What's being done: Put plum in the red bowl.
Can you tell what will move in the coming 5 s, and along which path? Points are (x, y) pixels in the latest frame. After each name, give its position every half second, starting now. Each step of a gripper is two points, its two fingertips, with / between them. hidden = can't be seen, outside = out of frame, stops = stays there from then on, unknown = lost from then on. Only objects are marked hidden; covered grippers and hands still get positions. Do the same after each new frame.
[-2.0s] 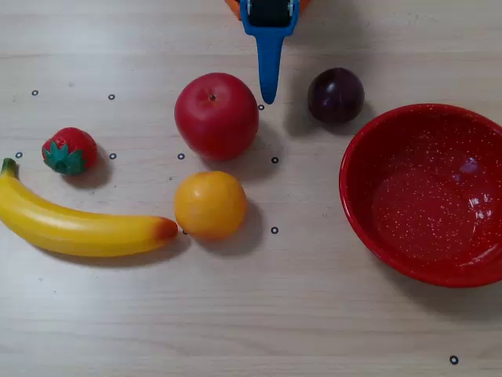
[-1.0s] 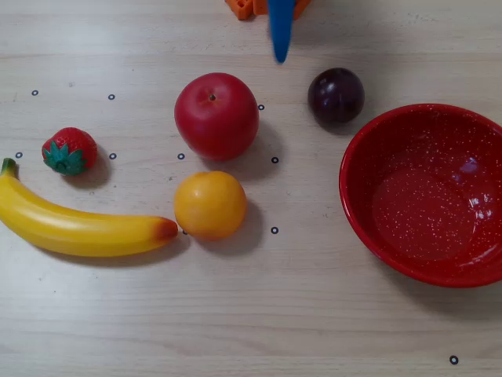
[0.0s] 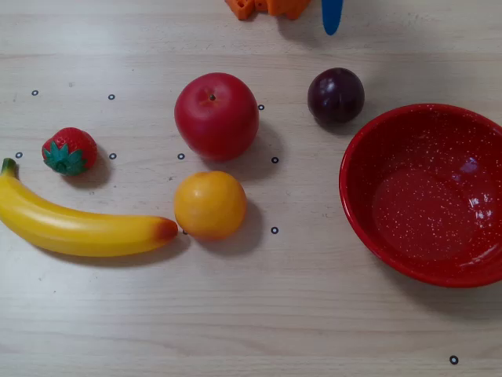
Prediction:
blue robot gripper: (331, 33)/(328, 12) (325, 79)/(326, 33) (327, 106)/(327, 53) (337, 123)/(333, 69) (347, 139)/(337, 80) (337, 152)/(333, 87) (338, 152)/(333, 88) (338, 152)/(333, 88) (337, 152)/(333, 88) (335, 152)/(333, 88) (332, 143)/(333, 89)

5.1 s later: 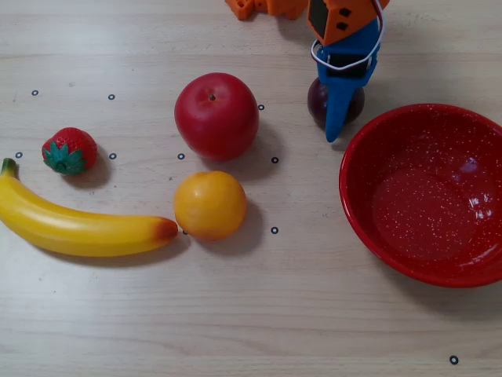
dark purple plum: (336, 100) (338, 103) (331, 41) (402, 50) (432, 112) (426, 173) (417, 202) (451, 215) (433, 203) (398, 194) (420, 198)
blue robot gripper: (331, 141)/(333, 89) (333, 141)/(335, 90) (324, 83)/(326, 33) (423, 85)/(374, 42) (466, 148)/(400, 107) (480, 206)/(400, 160) (465, 205)/(395, 163) (427, 158)/(407, 145) (348, 111)/(343, 103) (303, 114)/(301, 106) (294, 108)/(293, 101)

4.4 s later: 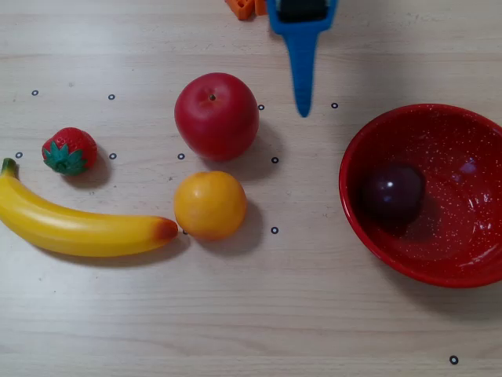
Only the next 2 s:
dark purple plum: (394, 193) (416, 197) (438, 200) stops
blue robot gripper: (304, 115)/(303, 108) (296, 110)/(295, 102) (287, 104)/(286, 96) (284, 101)/(283, 94) (284, 101)/(283, 94)

